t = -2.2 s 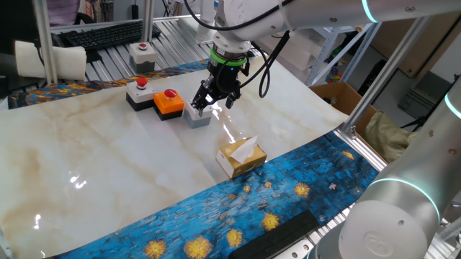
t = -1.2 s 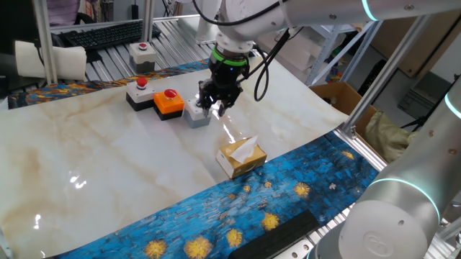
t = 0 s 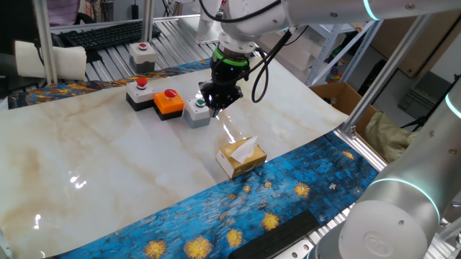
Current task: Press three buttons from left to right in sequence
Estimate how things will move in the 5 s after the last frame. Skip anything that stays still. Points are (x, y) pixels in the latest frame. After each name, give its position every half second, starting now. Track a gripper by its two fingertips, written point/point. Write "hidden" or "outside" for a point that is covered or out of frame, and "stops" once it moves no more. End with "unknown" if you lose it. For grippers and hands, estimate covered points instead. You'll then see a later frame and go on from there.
gripper: (211, 116)/(211, 116) (211, 116)/(211, 116) (211, 117)/(211, 117) (211, 117)/(211, 117) (212, 117)/(212, 117) (212, 117)/(212, 117) (212, 117)/(212, 117) (210, 117)/(210, 117) (210, 110)/(210, 110) (208, 100)/(208, 100) (209, 93)/(209, 93)

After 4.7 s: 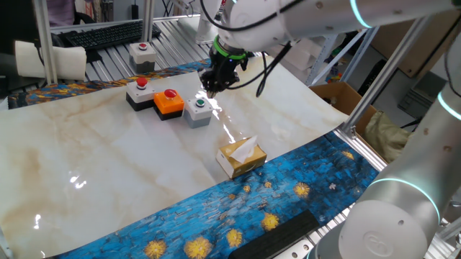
gripper: (208, 98)/(208, 98) (209, 92)/(209, 92) (209, 91)/(209, 91) (207, 90)/(207, 90) (206, 91)/(206, 91) (205, 91)/(206, 91) (203, 91)/(208, 91) (197, 88)/(216, 92) (197, 86)/(222, 89) (199, 89)/(225, 86) (202, 87)/(228, 86)

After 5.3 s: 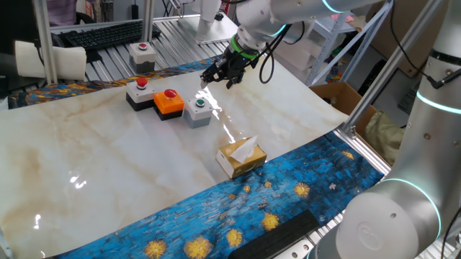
gripper: (202, 87)/(226, 88) (202, 87)/(226, 88) (202, 88)/(226, 88) (202, 90)/(225, 89) (202, 90)/(225, 89) (202, 91)/(225, 90) (202, 92)/(225, 91) (202, 93)/(224, 92) (202, 94)/(224, 93) stops

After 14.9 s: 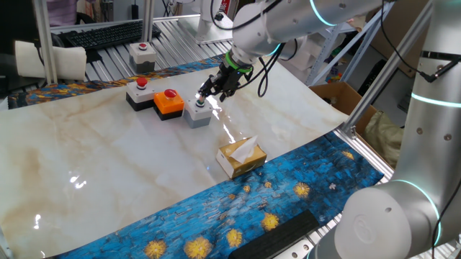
gripper: (201, 101)/(219, 101) (201, 102)/(219, 101) (200, 102)/(218, 101) (202, 100)/(220, 99) (202, 99)/(220, 98) (201, 99)/(213, 98) (202, 99)/(203, 99) (195, 102)/(195, 102) (190, 96)/(190, 96) (183, 89)/(183, 89) (176, 89)/(176, 89)

